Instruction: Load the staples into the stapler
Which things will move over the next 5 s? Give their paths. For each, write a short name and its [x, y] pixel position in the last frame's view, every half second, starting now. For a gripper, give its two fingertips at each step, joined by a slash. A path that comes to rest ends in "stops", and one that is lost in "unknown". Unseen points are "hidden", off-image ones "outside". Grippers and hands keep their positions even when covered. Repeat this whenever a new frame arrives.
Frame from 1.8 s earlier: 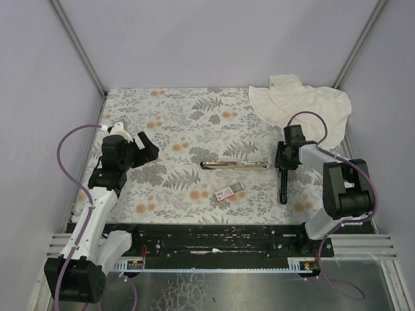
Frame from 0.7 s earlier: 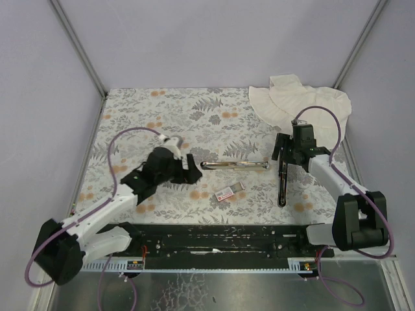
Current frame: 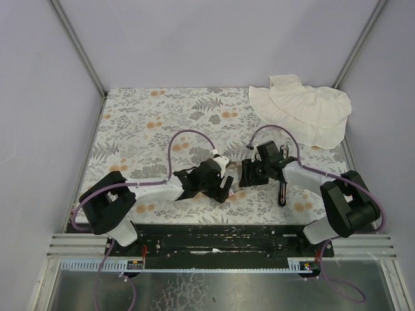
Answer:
red and white staple box sleeve: [224, 194] [224, 194] [224, 194] [224, 194] [223, 194] [222, 193] [220, 193] [216, 195] [212, 198] [208, 201] [208, 201]
robot's left gripper: [212, 187]/[227, 196] [216, 189]/[228, 198] [216, 191]/[224, 197] [213, 192]/[220, 198] [205, 181]/[223, 190] [217, 179]/[229, 178] [222, 184]/[234, 182] [224, 187]/[235, 185] [228, 188]/[236, 186] stops
robot's right gripper: [240, 185]/[249, 184] [238, 185]/[243, 183] [243, 182]/[245, 181] [246, 181]/[248, 180] [240, 179]/[248, 177] [235, 184]/[240, 183] [235, 184]/[239, 183] [236, 185]/[239, 184] stops

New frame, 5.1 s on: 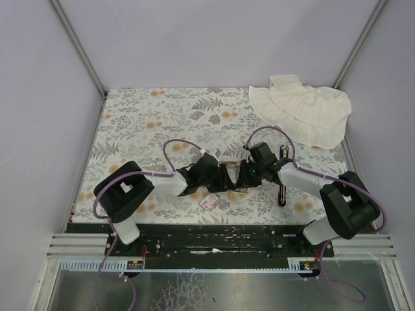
robot's left gripper: [228, 189]/[235, 187] [233, 182]/[241, 182] [234, 185]/[241, 185] [234, 186]/[240, 186] [233, 187]/[240, 188] [232, 187]/[239, 187] [232, 187]/[238, 187] [233, 181]/[238, 182] [227, 199]/[232, 202] [229, 202]/[236, 208] [220, 175]/[239, 187]
robot's right gripper: [236, 186]/[238, 186] [243, 179]/[251, 179] [253, 181]/[263, 182] [254, 182]/[264, 183] [255, 182]/[265, 184] [255, 183]/[265, 184] [256, 183]/[266, 184] [256, 182]/[266, 184] [256, 183]/[266, 184] [255, 185]/[265, 185] [246, 191]/[256, 189]

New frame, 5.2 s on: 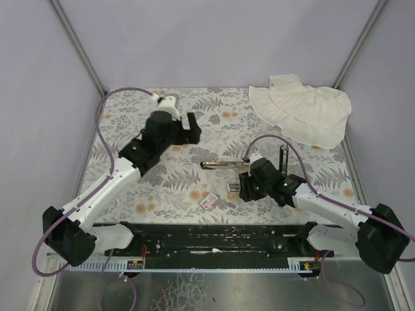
robot's left gripper: [179, 130]/[202, 131] [151, 132]/[173, 128] [149, 131]/[171, 127] [148, 131]/[170, 127] [147, 132]/[170, 128] stops
robot's right gripper: [240, 195]/[249, 192] [226, 202]/[234, 197] [227, 205]/[233, 201] [229, 204]/[232, 203] [248, 171]/[251, 171] [283, 153]/[286, 153] [286, 151]/[288, 151] [285, 153]/[288, 153] [285, 154]/[287, 155] stops

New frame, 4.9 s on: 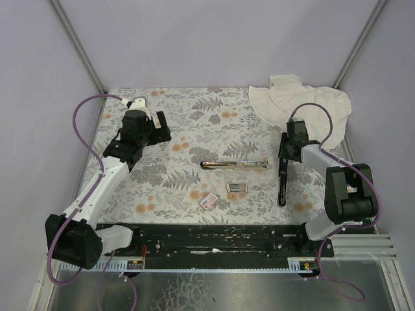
robot's right gripper: [282, 155]/[290, 156] [265, 149]/[272, 150] [235, 180]/[244, 179] [232, 185]/[242, 185] [228, 186]/[238, 185] [230, 185]/[239, 184] [230, 185]/[240, 184] [229, 185]/[238, 185] [229, 185]/[237, 184] [231, 179]/[239, 178] [257, 180]/[264, 180]

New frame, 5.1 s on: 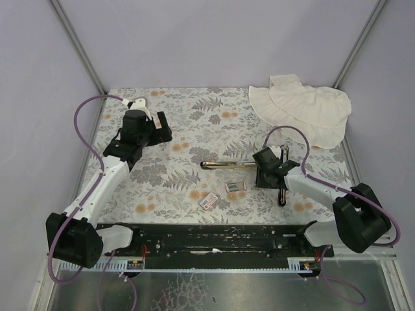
robot's right gripper: [259, 184]/[266, 184] [255, 184]/[267, 185] [252, 178]/[262, 176] [254, 182]/[261, 179] [257, 181]/[260, 180] [278, 157]/[280, 157] [288, 149]/[291, 149] stops

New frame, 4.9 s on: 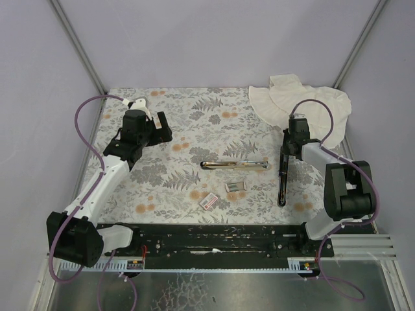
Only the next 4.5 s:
robot's left gripper: [148, 135]/[170, 131] [148, 135]/[170, 131] [147, 135]/[170, 131] [147, 135]/[169, 131] [155, 137]/[176, 133] stops
robot's right gripper: [286, 150]/[288, 150] [286, 149]/[288, 149] [284, 148]/[290, 149] [282, 145]/[291, 146] [254, 165]/[264, 165] [250, 161]/[262, 161] [246, 157]/[258, 157] [243, 180]/[255, 180] [241, 182]/[249, 178] [236, 189]/[240, 186]

